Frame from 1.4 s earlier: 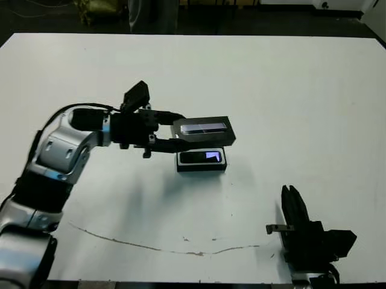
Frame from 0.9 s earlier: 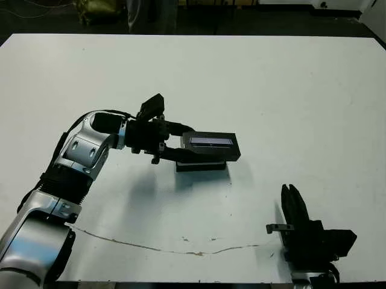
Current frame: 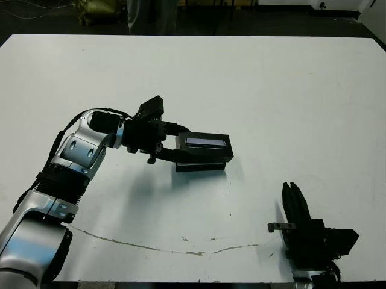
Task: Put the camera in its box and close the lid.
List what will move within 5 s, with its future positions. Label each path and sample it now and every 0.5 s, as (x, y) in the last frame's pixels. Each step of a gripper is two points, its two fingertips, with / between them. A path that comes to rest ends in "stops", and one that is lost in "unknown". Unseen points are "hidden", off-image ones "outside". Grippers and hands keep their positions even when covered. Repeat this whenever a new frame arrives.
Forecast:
black box lid: (204, 148) (204, 152) (204, 155) (203, 156) stops
left gripper: (193, 157)/(191, 132) (193, 161)/(192, 137) (193, 164)/(192, 140) (191, 165)/(190, 142) (189, 165)/(187, 142) (188, 165)/(184, 144) (185, 172)/(181, 146) (176, 173)/(177, 141) (168, 176)/(170, 138) (160, 148)/(150, 117) (143, 115)/(125, 104)
right gripper: (285, 182)/(292, 182) (285, 183)/(292, 183) (285, 184)/(293, 184) (285, 184)/(292, 184) (285, 184)/(292, 184) (287, 183)/(294, 183) (286, 184)/(293, 184) (285, 185)/(292, 185) (284, 186)/(291, 186) (284, 186)/(291, 186) (276, 165)/(283, 164)

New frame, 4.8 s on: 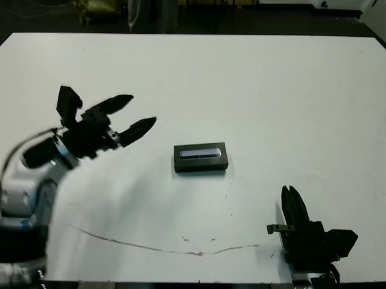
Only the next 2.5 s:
left gripper: (157, 118)/(134, 96) (127, 115)/(115, 114) (115, 128)/(110, 128) (114, 124)/(111, 124) (113, 121)/(110, 121) (112, 118)/(109, 118)
right gripper: (284, 186)/(291, 186) (257, 141)/(265, 139) (217, 129)/(224, 127) (218, 138)/(223, 136) (243, 138)/(249, 136) (267, 137)/(275, 137)

